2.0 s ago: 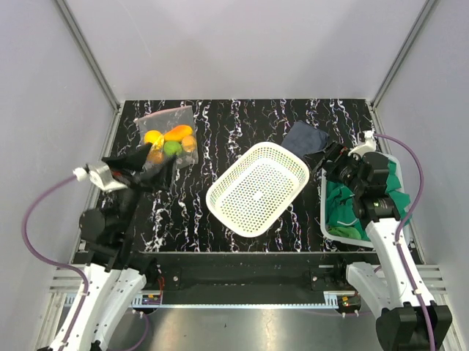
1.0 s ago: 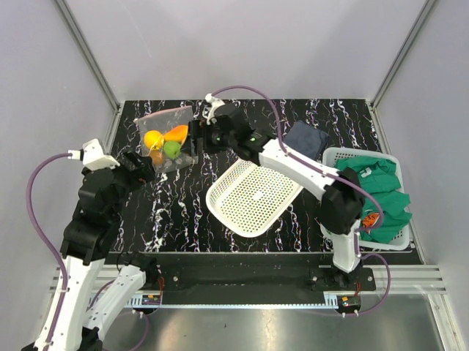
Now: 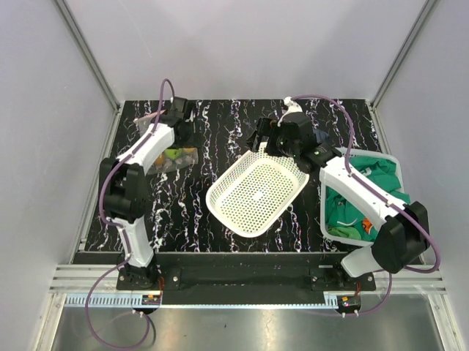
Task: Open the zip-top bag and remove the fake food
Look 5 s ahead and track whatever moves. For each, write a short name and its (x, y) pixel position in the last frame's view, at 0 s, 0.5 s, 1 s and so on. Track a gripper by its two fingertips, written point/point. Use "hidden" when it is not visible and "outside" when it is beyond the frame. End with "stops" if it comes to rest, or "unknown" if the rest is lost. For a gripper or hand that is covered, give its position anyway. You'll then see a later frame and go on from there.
clear zip-top bag: (168, 141) (168, 141) (179, 157) (183, 162) (183, 161) (182, 161) (180, 157) (181, 161) (178, 162) (176, 164) (175, 166)
orange-yellow fake mango: (180, 137) hidden (194, 161) (194, 161) (193, 162) (190, 162) (184, 155) (185, 163) (183, 164) (178, 170) (178, 173)
round yellow fake fruit: hidden (153, 140) hidden (170, 158) hidden hidden (166, 158) (169, 162) (168, 164) stops
green fake lime: (174, 151) (174, 151) (172, 172) (172, 179) (173, 180) (174, 181) (170, 178) (168, 182) (164, 183) (160, 186) (164, 188)
small fake orange: (188, 146) hidden (189, 179) (189, 179) (189, 179) (189, 179) (184, 173) (184, 180) (177, 182) (171, 187) (175, 193)
brownish-orange fake fruit: (157, 158) (158, 159) (157, 170) (157, 174) (157, 173) (158, 172) (155, 173) (157, 175) hidden hidden hidden
robot's left gripper: (179, 148)/(197, 147) (190, 155)/(190, 155) (164, 182)/(182, 182) (201, 139)/(214, 142) (212, 152)/(226, 158) (216, 152)/(216, 152) (206, 133)/(206, 133) (207, 145)/(207, 145) (200, 144)/(200, 144) (193, 152)/(193, 152) (179, 150)/(200, 153)
robot's right gripper: (248, 142)/(269, 145) (241, 145)/(261, 148) (222, 141)/(240, 143) (234, 139)/(252, 143) (257, 135)/(274, 141) (255, 137)/(272, 143) (239, 131)/(255, 138) (210, 126)/(225, 134) (204, 122)/(217, 131) (196, 121)/(198, 123) (187, 127)/(187, 127)

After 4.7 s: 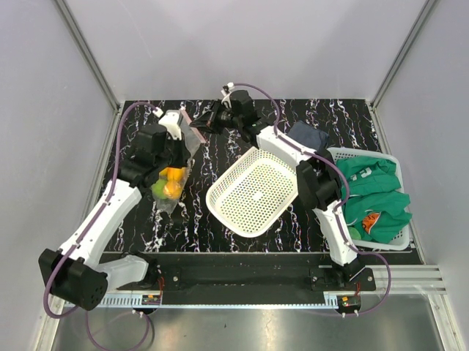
clear zip-top bag: (175, 164) (175, 167) (175, 168) (176, 166) (184, 169) (189, 170) (189, 167) (190, 165) (194, 163) stops
orange-yellow fake mango: (176, 173) (180, 173) (183, 175) (185, 178) (191, 182) (195, 186) (195, 187) (195, 188) (197, 187) stops
round yellow fake fruit: (166, 169) (168, 166) (169, 166) (172, 167) (185, 169) (195, 169) (199, 168) (204, 167) (210, 166) (214, 166) (214, 166)
green fake lime: (160, 189) (167, 187) (168, 186) (168, 186) (177, 188) (184, 187) (188, 184) (192, 180) (197, 176) (202, 174) (202, 174)
small fake orange: (172, 189) (177, 196) (177, 200) (174, 202) (181, 206) (186, 206) (186, 202) (186, 197) (188, 193) stops
brownish-orange fake fruit: hidden (163, 175) (163, 175) hidden (181, 175) hidden hidden hidden hidden hidden hidden
robot's left gripper: (190, 154)/(190, 154) (178, 142)/(202, 146) (182, 144)/(189, 144) (182, 144)/(182, 144) (186, 148)/(186, 148) (176, 140)/(195, 146) (184, 138)/(187, 138) (182, 136)/(182, 136) (201, 141)/(201, 141) (205, 143)/(205, 143) (204, 143)/(204, 143)
robot's right gripper: (191, 126)/(191, 126) (185, 126)/(185, 126) (180, 132)/(180, 132) (187, 113)/(203, 120) (185, 115)/(197, 121) (189, 125)/(189, 125) (189, 122)/(190, 123) (210, 105)/(229, 103) (233, 138)/(235, 121) (231, 138)/(227, 121) (221, 135)/(218, 124)

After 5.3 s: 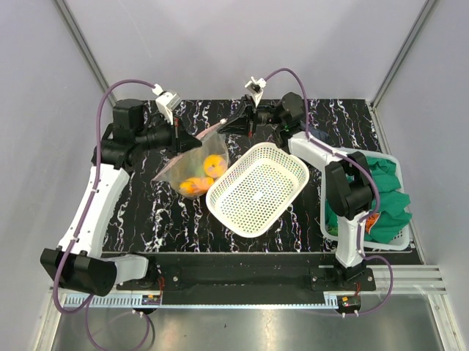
robot's left gripper: (201, 142)/(202, 142) (208, 135)/(217, 143) (208, 122)/(218, 130) (214, 126)/(216, 128) (213, 127)/(213, 127) (204, 127)/(204, 127) (186, 141)/(186, 141) (171, 171)/(171, 171) (165, 183)/(174, 184) (173, 127)/(188, 129) (183, 127)/(192, 129)
robot's right gripper: (218, 131)/(218, 131) (211, 131)/(211, 131) (208, 134)/(208, 134) (207, 135)/(207, 135) (205, 136)/(205, 136) (203, 132)/(203, 132) (204, 126)/(204, 126) (205, 123)/(205, 123) (208, 121)/(208, 121) (213, 120)/(213, 120) (212, 121)/(212, 121)

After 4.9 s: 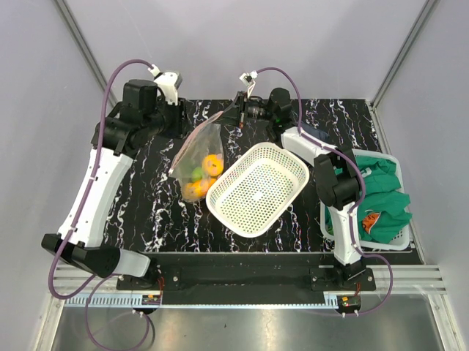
clear zip-top bag: (199, 159) (198, 159) (186, 161) (174, 163) (171, 164) (172, 167) (172, 167) (170, 164) (168, 161) stops
orange-yellow fake mango: (202, 186) (202, 186) (187, 187) (173, 188) (168, 188) (169, 188) (169, 188) stops
round yellow fake fruit: (213, 165) (213, 165) (197, 166) (182, 166) (177, 168) (178, 169) (178, 168) (176, 167) (174, 166) (165, 164) (163, 165)
green fake lime: (199, 175) (199, 175) (181, 175) (164, 176) (159, 176) (160, 176) (160, 176) (158, 176) (156, 177) (151, 179) (151, 181)
small fake orange: (191, 192) (191, 192) (174, 193) (157, 194) (152, 193) (153, 193) (153, 193) (152, 193) (152, 194) (152, 195) (154, 198)
brownish-orange fake fruit: hidden hidden hidden (164, 161) (165, 162) (167, 162) (167, 162) (164, 162) (162, 162) (151, 163) (148, 165)
robot's left gripper: (181, 125)/(191, 127) (184, 134)/(189, 134) (177, 133)/(177, 133) (165, 128)/(165, 128) (182, 136)/(182, 136) (192, 141)/(192, 141) (193, 144)/(193, 144) (182, 138)/(182, 138) (175, 134)/(175, 134) (162, 134)/(162, 134) (157, 133)/(157, 133)
robot's right gripper: (212, 121)/(212, 121) (211, 122)/(211, 122) (204, 122)/(204, 121) (202, 123)/(210, 119) (205, 128)/(215, 129) (201, 128)/(210, 134) (197, 128)/(204, 134) (193, 135)/(199, 140) (174, 151)/(178, 154) (183, 151)/(183, 151) (196, 145)/(199, 146)

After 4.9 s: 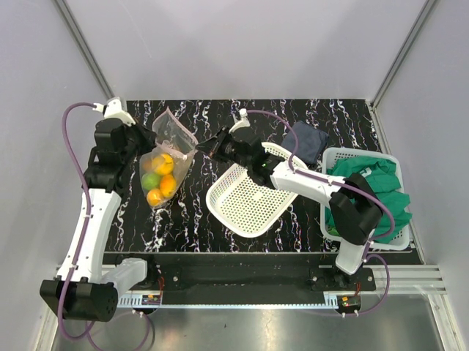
clear zip-top bag: (166, 159) (163, 160) (166, 163) (170, 167) (173, 170) (178, 171) (179, 171) (178, 172) (178, 172) (189, 154) (197, 153)
orange-yellow fake mango: (168, 185) (166, 186) (167, 188) (169, 189) (170, 190) (173, 189) (173, 189) (173, 190) (172, 189) (191, 177) (203, 175)
round yellow fake fruit: (163, 165) (164, 165) (167, 166) (172, 167) (172, 168) (174, 168) (174, 168) (174, 168) (174, 168) (194, 154) (204, 156)
green fake lime: (151, 181) (151, 181) (153, 181) (156, 180) (155, 180) (156, 180) (156, 180) (155, 181) (155, 181) (180, 168) (191, 167)
small fake orange: (155, 197) (153, 198) (153, 198) (154, 197) (154, 197) (156, 197) (156, 197) (155, 197) (155, 197) (179, 185) (192, 184)
brownish-orange fake fruit: (148, 165) (149, 165) (153, 165) (158, 165) (157, 165) (158, 165) (158, 166) (158, 166) (158, 166) hidden hidden
robot's left gripper: (155, 133)/(155, 133) (164, 136)/(164, 136) (164, 136)/(164, 136) (177, 138)/(177, 138) (185, 139)/(185, 139) (165, 136)/(175, 133) (172, 138)/(190, 134) (180, 135)/(198, 132) (190, 128)/(190, 128) (180, 115)/(180, 115) (181, 118)/(181, 118)
robot's right gripper: (198, 147)/(198, 147) (186, 132)/(194, 130) (169, 140)/(169, 140) (177, 148)/(177, 148) (176, 158)/(177, 158) (181, 158)/(183, 159) (181, 158)/(183, 158) (179, 160)/(180, 160) (180, 160)/(182, 160) (180, 131)/(184, 131) (185, 147)/(189, 146)

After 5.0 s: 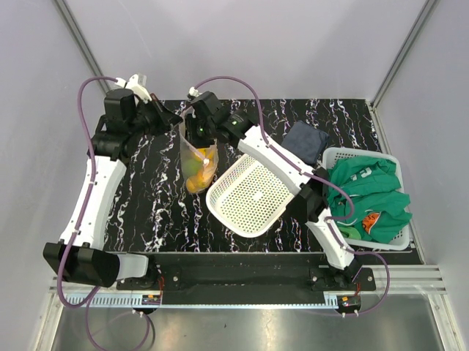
clear zip-top bag: (198, 153) (195, 159) (196, 164) (196, 166) (195, 169) (194, 171) (197, 165) (199, 160) (196, 157) stops
orange-yellow fake mango: (204, 175) (202, 176) (202, 176) (199, 177) (199, 181) (199, 182) (199, 171) (201, 153) (205, 135) (255, 180) (252, 193)
round yellow fake fruit: (204, 156) (198, 159) (194, 159) (191, 159) (191, 164) hidden hidden (203, 156) stops
green fake lime: (192, 167) (188, 171) (184, 173) (181, 174) (180, 174) (180, 173) (183, 171) (190, 175) stops
small fake orange: (193, 184) (190, 188) (191, 189) (187, 189) (185, 190) (183, 189) (186, 186) (196, 189) stops
robot's left gripper: (181, 118)/(181, 118) (184, 126)/(184, 126) (186, 127)/(186, 127) (188, 125)/(188, 125) (190, 135)/(190, 135) (190, 140)/(190, 140) (188, 140)/(188, 140) (185, 136)/(185, 136) (178, 135)/(178, 135) stops
robot's right gripper: (184, 147)/(188, 147) (181, 149)/(185, 149) (185, 154)/(189, 153) (193, 165)/(199, 164) (194, 178)/(208, 175) (193, 182)/(205, 180) (190, 165)/(203, 163) (188, 147)/(202, 145) (196, 133)/(211, 131) (251, 178)/(265, 177) (243, 190)/(256, 189)

